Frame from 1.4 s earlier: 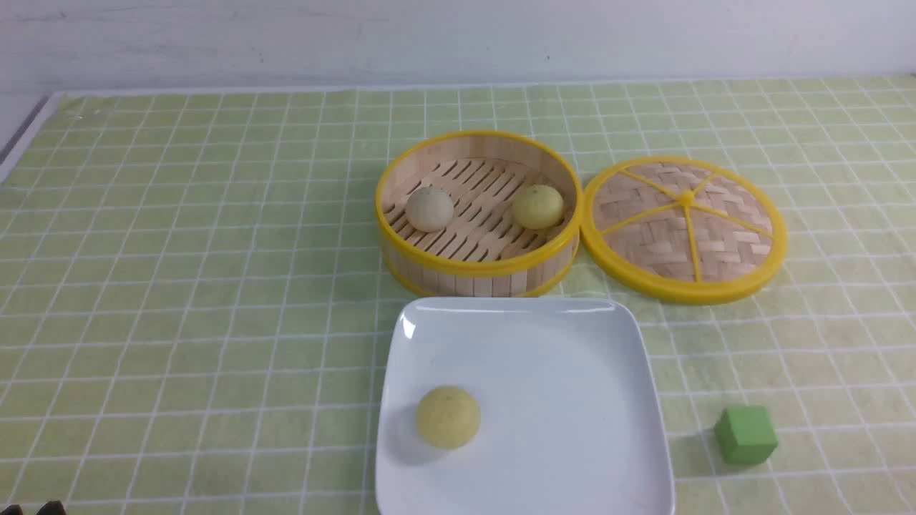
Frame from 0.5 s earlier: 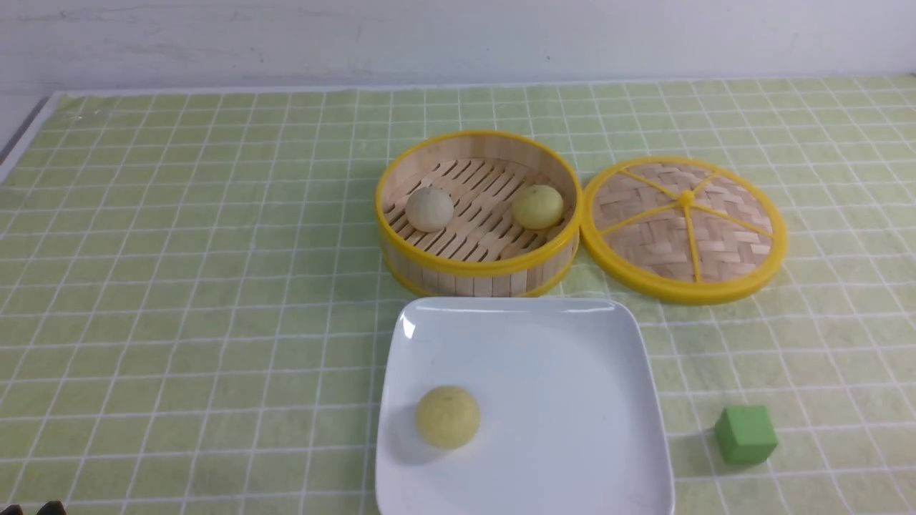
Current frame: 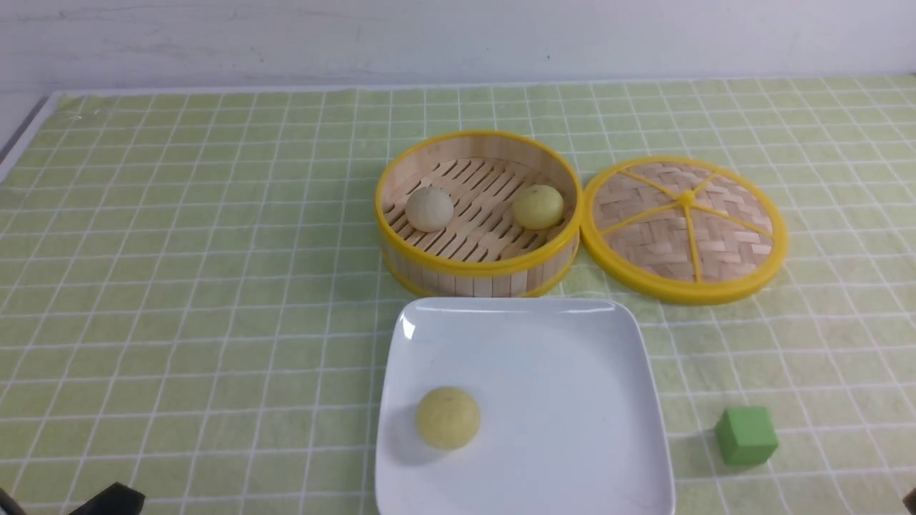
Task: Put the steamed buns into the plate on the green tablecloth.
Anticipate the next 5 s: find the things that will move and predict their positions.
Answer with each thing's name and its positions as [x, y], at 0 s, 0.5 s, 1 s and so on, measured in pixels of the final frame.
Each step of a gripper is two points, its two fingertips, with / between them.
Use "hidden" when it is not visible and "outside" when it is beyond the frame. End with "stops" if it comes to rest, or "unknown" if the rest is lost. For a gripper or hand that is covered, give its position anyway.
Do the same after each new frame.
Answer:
white steamed bun: [429, 209] [429, 209] [429, 209] [429, 209] [429, 209] [440, 208] [450, 279] [454, 351] [447, 345] stops
robot's left gripper: outside/[127, 501] [20, 455]/[20, 455] [219, 341]/[229, 339] [384, 190]/[432, 189] [416, 183]/[455, 182] [436, 196]/[441, 195] [465, 126]/[467, 125] [446, 324]/[464, 327] [404, 196]/[431, 200] [208, 139]/[209, 139] [203, 145]/[204, 145]
robot's right gripper: outside outside outside outside outside outside outside outside [900, 451]/[907, 450] [662, 275]/[672, 274] [531, 195]/[560, 184]

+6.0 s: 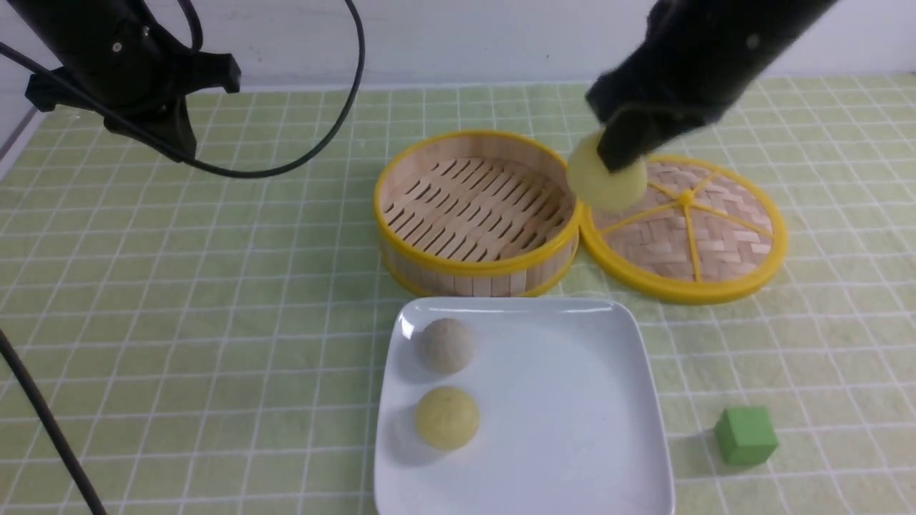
yellow steamed bun: [607, 172] [564, 390] [557, 405] stops
robot's left gripper: [186, 151]/[190, 150] [184, 151]/[190, 150] [185, 151]/[192, 150] [189, 151]/[195, 150] [198, 150]/[204, 149] [171, 150]/[178, 149] [148, 149]/[157, 149] [108, 101]/[108, 101] [44, 335]/[45, 335] [20, 386]/[22, 386] [37, 431]/[41, 431]
robot's right gripper: [605, 155]/[608, 154] [541, 381]/[565, 368] [628, 248]/[641, 239] outside outside outside outside outside stops

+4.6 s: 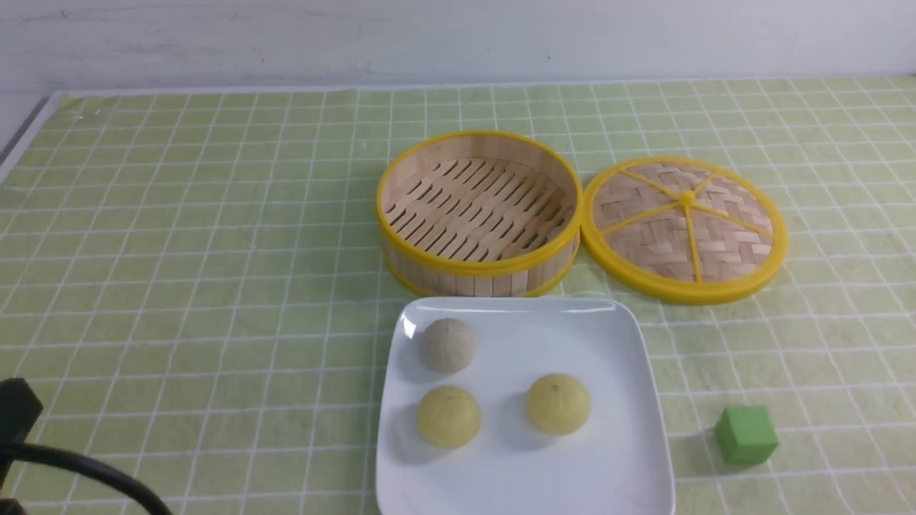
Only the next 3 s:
robot's left gripper: [19, 396]/[22, 396] [33, 450]/[38, 449] outside outside stops

